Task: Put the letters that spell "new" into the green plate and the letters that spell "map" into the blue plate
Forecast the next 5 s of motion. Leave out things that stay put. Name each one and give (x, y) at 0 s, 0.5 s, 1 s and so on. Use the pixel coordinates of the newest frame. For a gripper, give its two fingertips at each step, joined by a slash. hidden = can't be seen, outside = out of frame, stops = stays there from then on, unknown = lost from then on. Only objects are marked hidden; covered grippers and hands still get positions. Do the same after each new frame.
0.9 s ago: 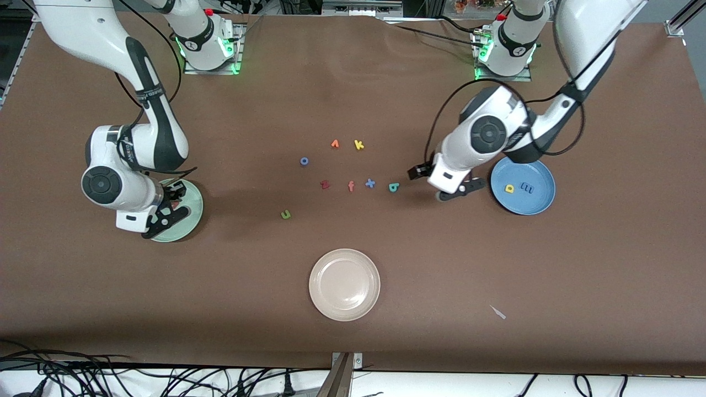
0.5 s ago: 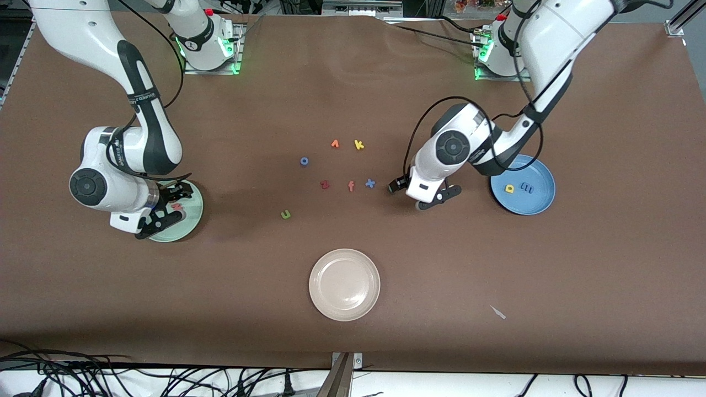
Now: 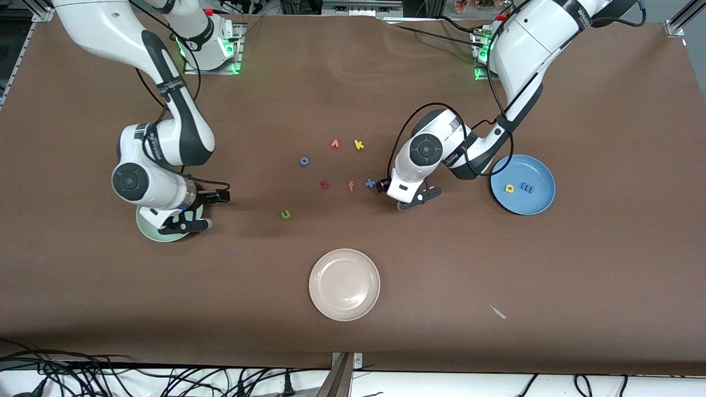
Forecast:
robot's left gripper: (384, 188)/(408, 178) (386, 187)/(405, 180) (385, 186)/(402, 179) (387, 187)/(400, 182) (388, 188)/(397, 184) (393, 192)/(403, 188) (441, 189)/(452, 185) (515, 183)/(526, 182) (521, 177)/(532, 177) (527, 187)/(555, 187) (563, 194)/(601, 192)
robot's right gripper: (194, 203)/(223, 200) (225, 205)/(255, 206) (249, 211)/(278, 212) (269, 212)/(297, 208) (269, 217)/(297, 209) (274, 220)/(295, 212) (278, 219)/(292, 214) (281, 218)/(289, 215) (278, 219)/(286, 216) (247, 214)/(256, 212) (204, 206)/(213, 204)

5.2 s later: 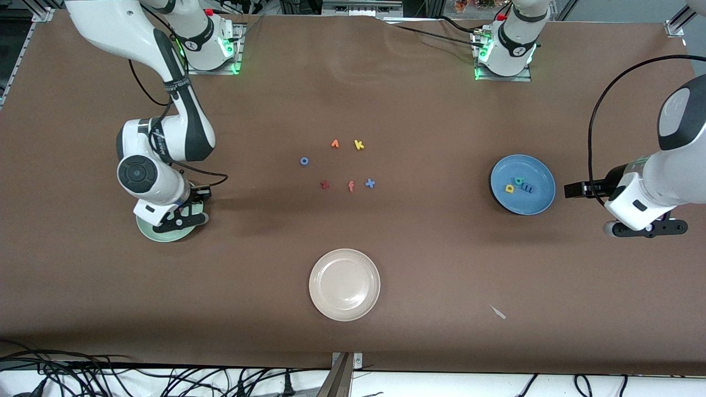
robot's left gripper: (569, 193)/(609, 191) (581, 191)/(624, 193) (581, 196)/(621, 197) (577, 199)/(616, 201) (572, 195)/(610, 197) stops
robot's right gripper: (189, 203)/(198, 201) (174, 201)/(191, 199) (177, 198)/(209, 195) (172, 180)/(207, 177) (128, 146)/(167, 143) (67, 111)/(112, 111) (62, 120)/(105, 121) stops

